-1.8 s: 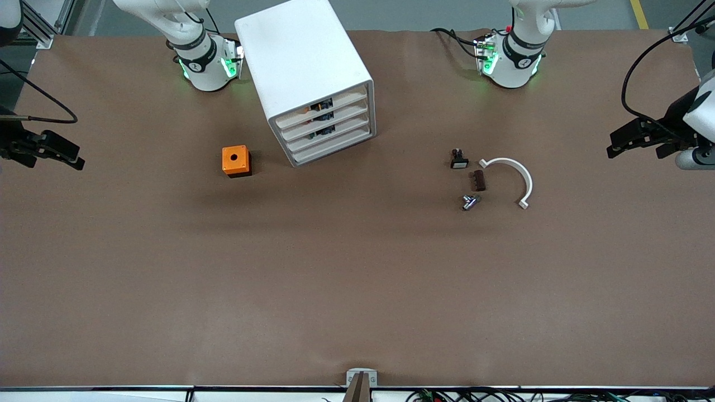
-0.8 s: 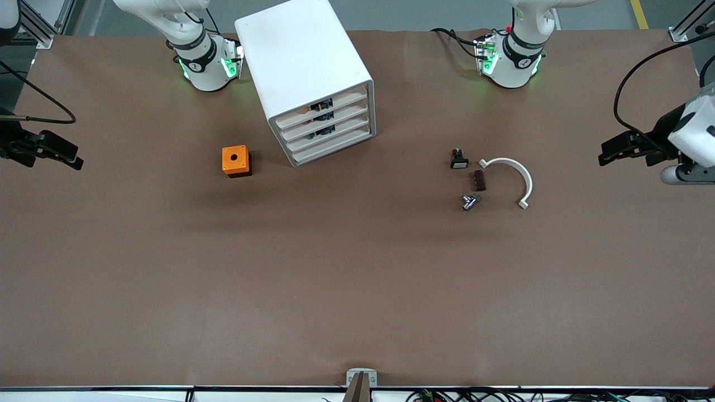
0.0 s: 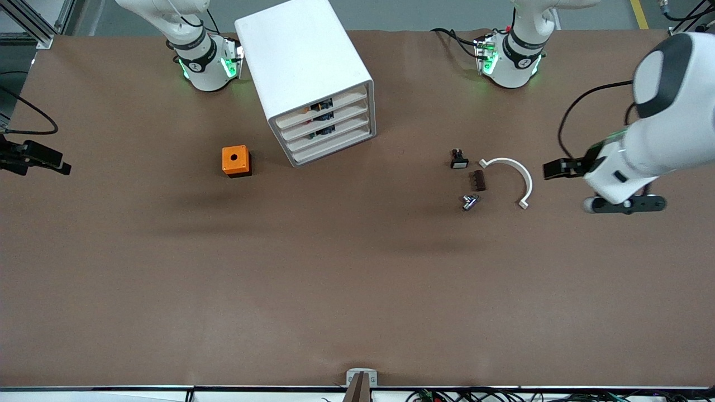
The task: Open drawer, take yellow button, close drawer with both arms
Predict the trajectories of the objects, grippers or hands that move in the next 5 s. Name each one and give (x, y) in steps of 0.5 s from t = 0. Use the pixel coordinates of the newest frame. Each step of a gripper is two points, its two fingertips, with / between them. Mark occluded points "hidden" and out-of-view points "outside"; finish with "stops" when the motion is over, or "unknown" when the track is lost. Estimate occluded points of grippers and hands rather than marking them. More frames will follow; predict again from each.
robot's left gripper: (547, 176)/(587, 174) (472, 179)/(505, 161) (432, 179)/(452, 148) (402, 166)/(412, 134) (384, 153)/(386, 126) (372, 142)/(372, 119) (358, 121)/(358, 105) (349, 111)/(349, 96) (346, 98)/(346, 90) (346, 95)/(346, 91) (348, 103)/(348, 99)
robot's right gripper: (28, 171)/(68, 171) (29, 171)/(70, 171) (34, 169)/(76, 169) (28, 155)/(70, 155) (26, 154)/(68, 155) (28, 155)/(70, 155) (29, 155)/(71, 155) (29, 155)/(71, 155) (30, 155)/(71, 155) (40, 155)/(81, 156) (57, 146)/(97, 152)

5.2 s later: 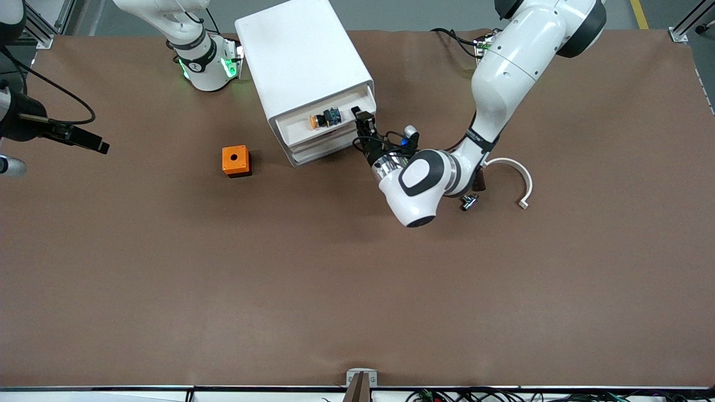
yellow button with black body: (325, 118) (329, 128) (330, 128) (330, 128) (330, 128) (330, 128) (330, 128) (330, 128) (329, 129) (323, 132) (277, 150)
robot's left gripper: (354, 112)/(353, 108) (364, 129)/(364, 124) (371, 139)/(371, 133) (380, 160)/(385, 137) (380, 160)/(385, 135) (382, 160)/(391, 134) (388, 169)/(408, 144) (394, 177)/(419, 156) (394, 197)/(421, 177) (376, 199)/(405, 182) (364, 190)/(394, 174)
robot's right gripper: (70, 139)/(107, 149) (128, 143)/(161, 161) (197, 145)/(223, 172) (256, 140)/(276, 170) (290, 131)/(307, 161) (306, 122)/(323, 151) (318, 115)/(335, 143) (324, 114)/(340, 139) (328, 122)/(336, 134) (322, 125)/(329, 137) (277, 143)/(286, 154)

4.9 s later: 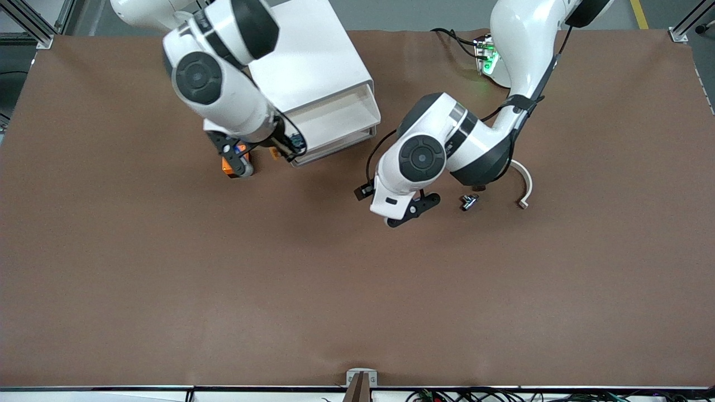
white top drawer: (320, 98) (320, 98) (320, 98) (318, 96) (313, 85) (309, 77) stops
yellow button with black body: (287, 146) (216, 174) (157, 199) (136, 229) (132, 242) (135, 250) (142, 250) stops
robot's left gripper: (365, 191)/(395, 175) (348, 175)/(378, 159) (332, 159)/(363, 147) (324, 148)/(355, 137) (317, 134)/(347, 122) (313, 122)/(341, 110) (313, 124)/(342, 111) (337, 141)/(368, 127) (425, 139)/(464, 129) (542, 123)/(583, 122) (610, 117)/(652, 119)
robot's right gripper: (286, 139)/(295, 151) (214, 168)/(225, 177) (154, 192)/(166, 197) (132, 223)/(144, 225) (127, 241)/(139, 241) (127, 248)/(139, 247) (136, 247)/(149, 247) (131, 245)/(153, 244) (122, 241)/(152, 239) (97, 235)/(130, 234) (76, 201)/(113, 200)

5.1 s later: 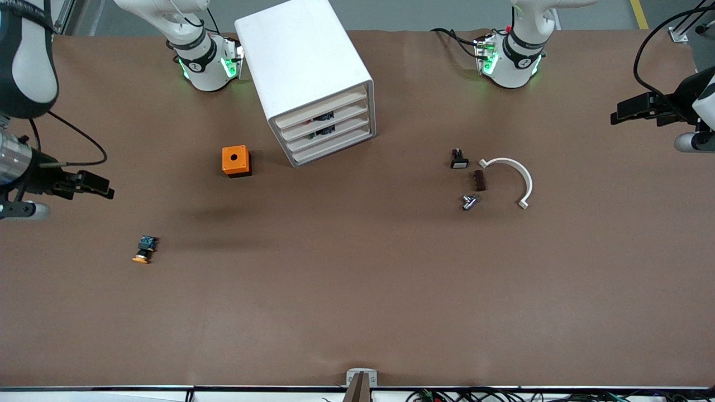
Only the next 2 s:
robot's left gripper: (612, 121)/(655, 122) (608, 146)/(653, 148) (610, 150)/(655, 151) (599, 153)/(644, 156) (602, 153)/(648, 155)
robot's right gripper: (73, 195)/(110, 194) (53, 166)/(94, 164) (33, 135)/(79, 133) (40, 135)/(86, 133) (41, 133)/(87, 133)

